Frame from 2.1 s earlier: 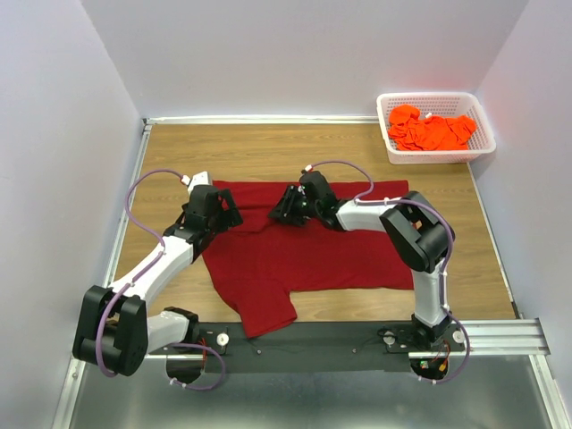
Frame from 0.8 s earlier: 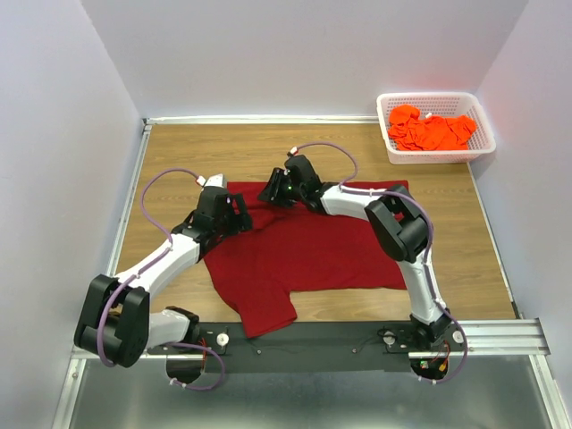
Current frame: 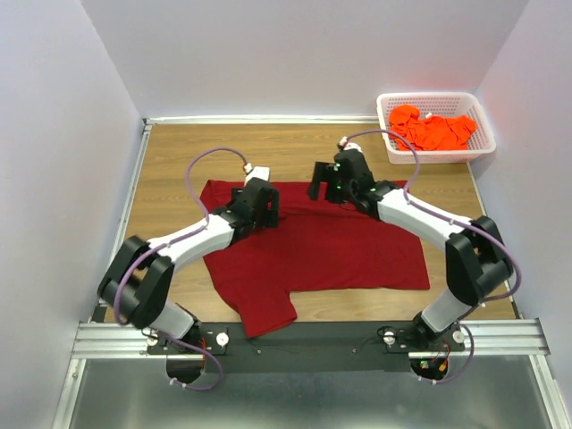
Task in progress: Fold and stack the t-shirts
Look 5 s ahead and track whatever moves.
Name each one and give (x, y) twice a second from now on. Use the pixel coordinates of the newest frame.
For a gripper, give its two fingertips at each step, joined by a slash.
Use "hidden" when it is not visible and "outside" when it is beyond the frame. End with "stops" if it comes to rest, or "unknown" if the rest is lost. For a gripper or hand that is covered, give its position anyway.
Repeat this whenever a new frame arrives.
robot's left gripper: (246, 215)/(273, 217) (245, 215)/(270, 221) (242, 212)/(266, 218) (240, 202)/(264, 207) (236, 193)/(260, 198) (210, 188)/(236, 184) (191, 214)/(216, 205) (191, 212)/(216, 201) (192, 211)/(217, 201) (192, 211)/(217, 201) (206, 218)/(225, 210)
robot's right gripper: (308, 192)/(335, 194) (320, 198)/(347, 201) (322, 200)/(349, 203) (323, 200)/(351, 201) (317, 207)/(343, 205) (287, 221)/(298, 216) (259, 233)/(265, 229) (256, 221)/(263, 216) (261, 220)/(269, 213) (266, 215)/(266, 215) (265, 217)/(265, 217)

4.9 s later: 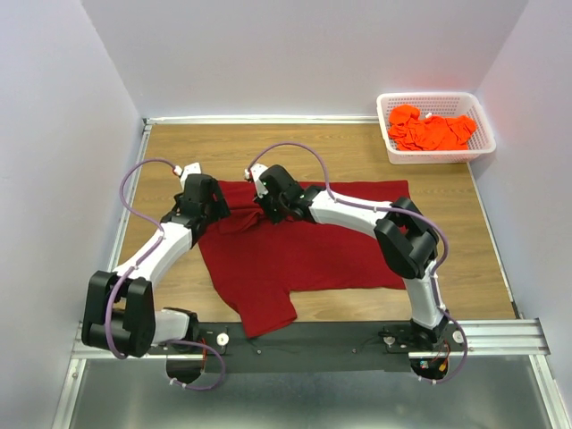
robot's left gripper: (202, 217)/(225, 208) (214, 227)/(227, 221) (218, 230)/(225, 226) (221, 232)/(221, 231) (222, 231)/(222, 231) (222, 238)/(222, 238) (222, 239)/(222, 239) (223, 248)/(223, 248) (221, 252)/(230, 247) (215, 229)/(237, 215) (223, 193)/(235, 186)
robot's right gripper: (265, 215)/(265, 215) (266, 222)/(266, 222) (266, 224)/(266, 224) (267, 225)/(267, 225) (270, 223)/(270, 223) (277, 230)/(277, 230) (278, 230)/(278, 230) (280, 235)/(280, 235) (280, 243)/(285, 237) (306, 224)/(320, 215) (385, 180)/(396, 184)

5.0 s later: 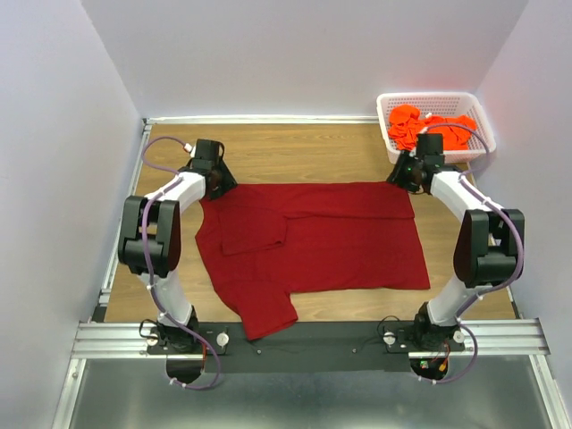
dark red t-shirt: (305, 246) (305, 244) (306, 229) stops
robot's left gripper: (223, 193)/(235, 186) (217, 190)/(226, 183) (220, 174)/(231, 166) (191, 176)/(214, 158) (206, 256)/(228, 243) (209, 262)/(224, 254) (219, 257)/(221, 256) stops
robot's right gripper: (385, 180)/(396, 184) (398, 185)/(401, 189) (401, 176)/(404, 181) (404, 167)/(419, 181) (402, 212)/(423, 225) (403, 220)/(424, 232) (405, 224)/(426, 237) (406, 248)/(428, 264) (412, 265)/(427, 281) (414, 266)/(424, 279) (414, 271)/(421, 280)

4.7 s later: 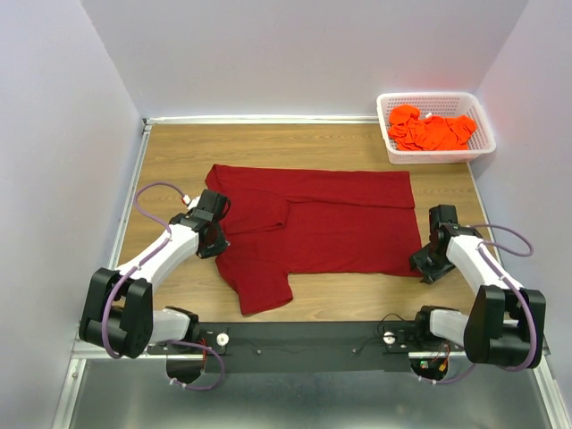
dark red t-shirt: (306, 229) (305, 228) (303, 225) (302, 214) (301, 212) (301, 211) (300, 207) stops
robot's left gripper: (219, 253)/(220, 253) (220, 252)/(220, 252) (213, 245)/(213, 245) (211, 224)/(212, 224) (212, 224)/(212, 224) (213, 222)/(214, 222) (211, 206)/(212, 206) (211, 206)/(212, 205) (207, 207)/(211, 206) (191, 209)/(215, 197) (196, 235)/(222, 221)
robot's right gripper: (413, 269)/(423, 281) (417, 274)/(418, 276) (422, 255)/(422, 255) (422, 235)/(422, 235) (418, 222)/(418, 222) (415, 225)/(415, 225) (414, 224)/(414, 224) (413, 224)/(414, 224) (412, 219)/(413, 220) (399, 198)/(418, 210) (330, 209)/(352, 215)

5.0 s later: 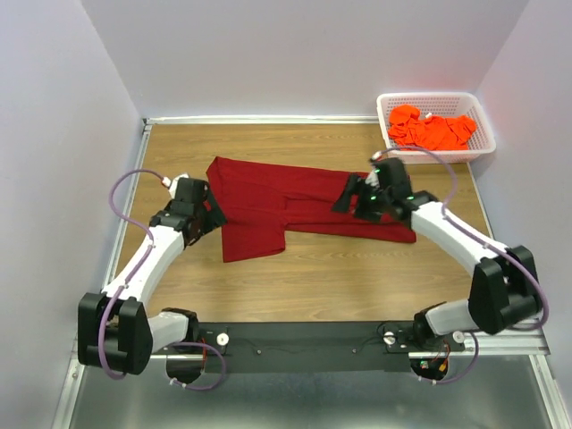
robot's left gripper: (196, 236)/(222, 221) (213, 259)/(233, 250) (225, 252)/(234, 248) (230, 246)/(230, 246) (238, 189)/(238, 189) (244, 173)/(244, 173) (244, 174)/(244, 174) (238, 168)/(238, 168) (239, 171)/(239, 171) (233, 174)/(243, 170) (210, 169)/(232, 157)
robot's right gripper: (330, 209)/(351, 215) (287, 242)/(301, 244) (274, 243)/(282, 245) (277, 240)/(277, 240) (276, 200)/(276, 200) (286, 191)/(286, 191) (291, 188)/(291, 188) (289, 178)/(289, 178) (291, 182)/(292, 182) (287, 177)/(295, 180) (308, 173)/(328, 177)

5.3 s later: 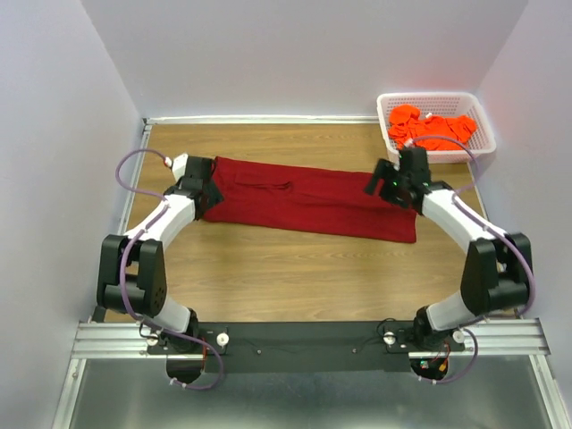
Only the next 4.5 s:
dark red t-shirt: (306, 199) (306, 199) (306, 199) (306, 199) (303, 200) (297, 210) (297, 213) stops
robot's left gripper: (193, 213)/(214, 200) (193, 227)/(213, 214) (201, 222)/(213, 214) (202, 218)/(207, 214) (197, 217)/(197, 217) (189, 236)/(191, 233) (175, 221)/(186, 208) (195, 227)/(200, 222) (187, 227)/(198, 215) (221, 202)/(234, 192)
robot's right gripper: (363, 190)/(386, 198) (399, 218)/(423, 233) (402, 226)/(423, 243) (403, 229)/(417, 241) (409, 235)/(409, 235) (407, 240)/(408, 241) (388, 206)/(401, 215) (374, 217)/(386, 226) (378, 220)/(393, 229) (346, 206)/(363, 207)

